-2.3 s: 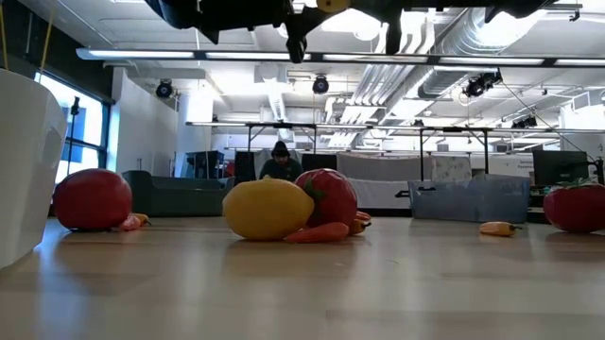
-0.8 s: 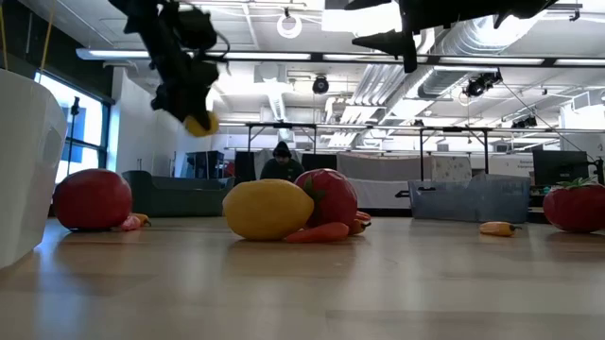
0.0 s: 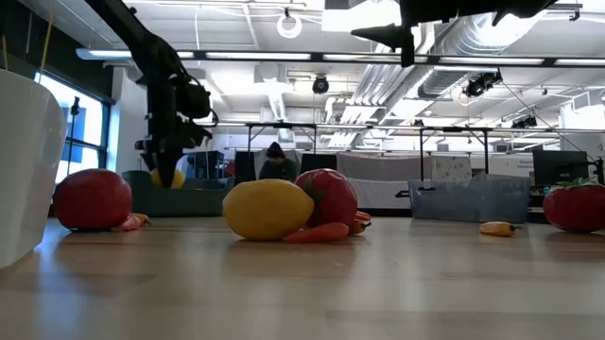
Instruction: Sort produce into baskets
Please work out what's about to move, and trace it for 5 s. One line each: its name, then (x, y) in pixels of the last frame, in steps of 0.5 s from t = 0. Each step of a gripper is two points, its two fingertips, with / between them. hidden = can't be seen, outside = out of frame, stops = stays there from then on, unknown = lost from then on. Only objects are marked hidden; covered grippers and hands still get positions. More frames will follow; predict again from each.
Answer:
robot's left gripper: (161, 186)/(167, 187) (155, 187)/(164, 190) (175, 151)/(185, 152) (205, 107)/(211, 104) (239, 63)/(243, 56) (264, 15)/(264, 7) (256, 33)/(255, 25) (255, 33)/(255, 26) (254, 34)/(253, 27) (251, 31)/(250, 24) (249, 35)/(248, 28)
robot's right gripper: outside/(350, 31) (345, 8)/(351, 39) (346, 22)/(352, 53) (373, 68)/(376, 92) (415, 104)/(418, 128) (585, 80)/(599, 113) outside outside outside outside outside

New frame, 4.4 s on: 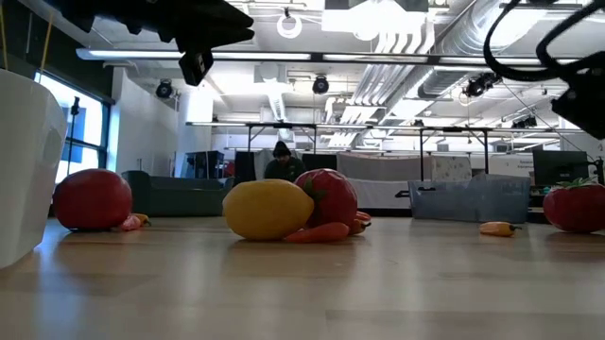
yellow lemon: hidden hidden hidden hidden hidden hidden (588, 90) (408, 117) (283, 100) (215, 105) (166, 121)
robot's left gripper: (252, 31)/(251, 24) (249, 36)/(248, 28) (249, 36)/(248, 28) (248, 39)/(247, 31) (248, 41)/(247, 33) (245, 45)/(245, 38) outside (208, 22)/(208, 22) (192, 33)/(192, 33) (168, 13)/(168, 13) (165, 10)/(165, 10)
robot's right gripper: outside outside outside outside outside outside outside (384, 121)/(392, 135) (274, 81)/(280, 98) (207, 93)/(217, 107) (168, 109)/(178, 123)

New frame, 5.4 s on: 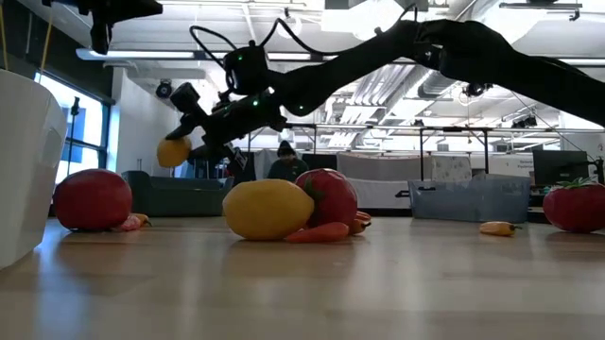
yellow lemon: (174, 150) (180, 161) (176, 175) (163, 194) stops
yellow lemon: (268, 209) (268, 209) (268, 209) (268, 209) (268, 209) (268, 209) (268, 209) (268, 209) (268, 209) (226, 156) (177, 57)
red tomato with green stem: (323, 201) (323, 201) (323, 201) (323, 201) (323, 201) (323, 201) (323, 201) (323, 201) (340, 201) stops
robot's left gripper: (165, 11)/(165, 11) (165, 15)/(165, 15) (165, 15)/(165, 15) (165, 14)/(165, 14) (162, 12)/(162, 12) (154, 22)/(154, 22) (153, 26)/(153, 26) (157, 41)/(157, 41) (160, 47)/(160, 47) (164, 24)/(164, 24) outside
robot's right gripper: (173, 137)/(184, 150) (177, 147)/(189, 161) (172, 159)/(187, 179) (163, 137)/(181, 161) (193, 158)/(194, 159) (206, 165)/(206, 165) (235, 113)/(236, 114) (270, 155)/(275, 164) (286, 221)/(285, 213) (236, 159)/(246, 166) (176, 56)/(187, 72)

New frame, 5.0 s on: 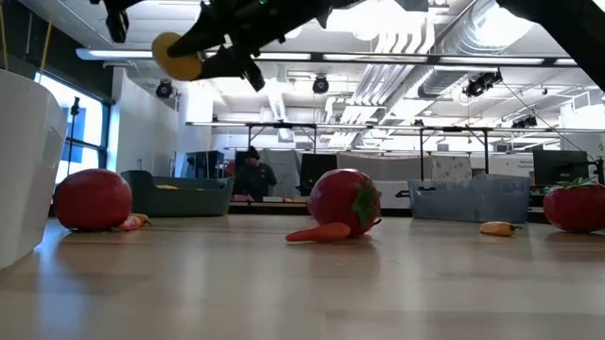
yellow lemon: (177, 57) (185, 16) (189, 7) (188, 4) (185, 23) (179, 76) (172, 130) (174, 172) (182, 192) (181, 198) (181, 198)
robot's left gripper: outside outside (194, 22)/outside (206, 17)/outside (200, 6)/outside (193, 49)/(199, 31) (177, 140)/(190, 132) (173, 178)/(189, 172) (178, 172)/(199, 164) (195, 122)/(202, 116) (192, 82)/(192, 82)
robot's right gripper: (176, 56)/(187, 72) (182, 13)/(187, 30) (186, 2)/(189, 19) outside/(185, 15) (182, 32)/(193, 62) (235, 119)/(246, 130) (251, 133)/(251, 133) (245, 129)/(245, 129) (250, 116)/(250, 116) (253, 113)/(253, 113) (307, 116)/(307, 116)

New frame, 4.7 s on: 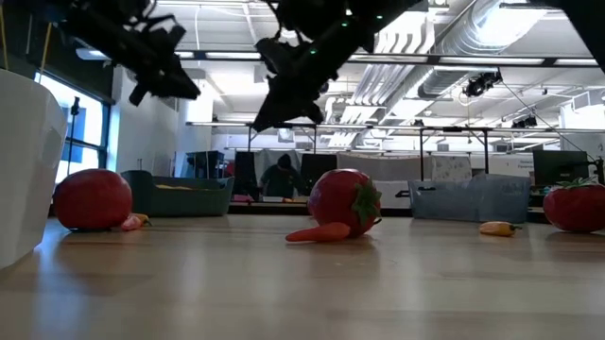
red tomato with green stem: (344, 202) (344, 202) (344, 202) (346, 202) (367, 199) (388, 162) (414, 136) (403, 135) (350, 90) (212, 8) (54, 14)
small orange pepper: (357, 226) (357, 226) (357, 226) (355, 226) (341, 226) (350, 226) (356, 226) stops
robot's left gripper: (198, 98)/(201, 95) (190, 85)/(190, 85) (191, 92)/(191, 92) (191, 93)/(191, 93) (188, 97)/(189, 97) (190, 95)/(190, 95) (190, 96)/(190, 96) (189, 97)/(189, 97) (191, 92)/(191, 92) (191, 92)/(191, 92) (189, 96)/(189, 96)
robot's right gripper: (257, 127)/(257, 127) (337, 100)/(337, 100) (358, 93)/(360, 114) (356, 167)/(331, 165) (372, 212)/(344, 206) (359, 134)/(360, 143) (413, 129)/(426, 132) (418, 168)/(434, 173) (345, 86)/(360, 102) outside/(221, 15) outside/(70, 28)

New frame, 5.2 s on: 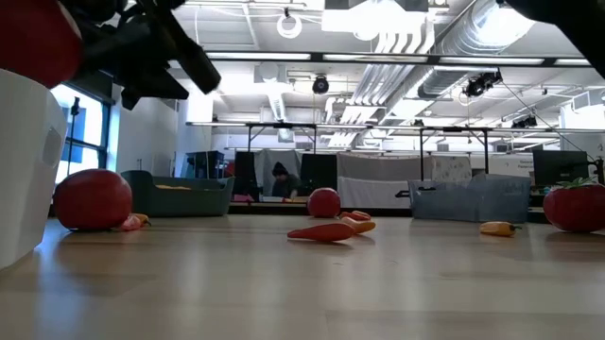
red tomato with green stem: (26, 40) (26, 100) (26, 100) (26, 105) (26, 110) hidden hidden hidden hidden hidden hidden
white plastic basket: (26, 165) (33, 169) stops
robot's left gripper: (188, 96)/(188, 96) (188, 96)/(188, 96) (188, 96)/(188, 96) (188, 98)/(188, 98) (188, 98)/(188, 98) (187, 98)/(187, 98) (180, 108)/(180, 108) (180, 107)/(180, 107) (180, 104)/(180, 104) (180, 107)/(180, 107) (178, 114)/(178, 114)
robot's right gripper: outside/(59, 72) outside/(54, 122) outside/(62, 125) outside/(56, 121) outside/(43, 120) outside/(40, 116) (64, 49)/(87, 68) (130, 149)/(130, 149) (166, 163)/(166, 163) (235, 158)/(235, 158) (395, 153)/(395, 153)

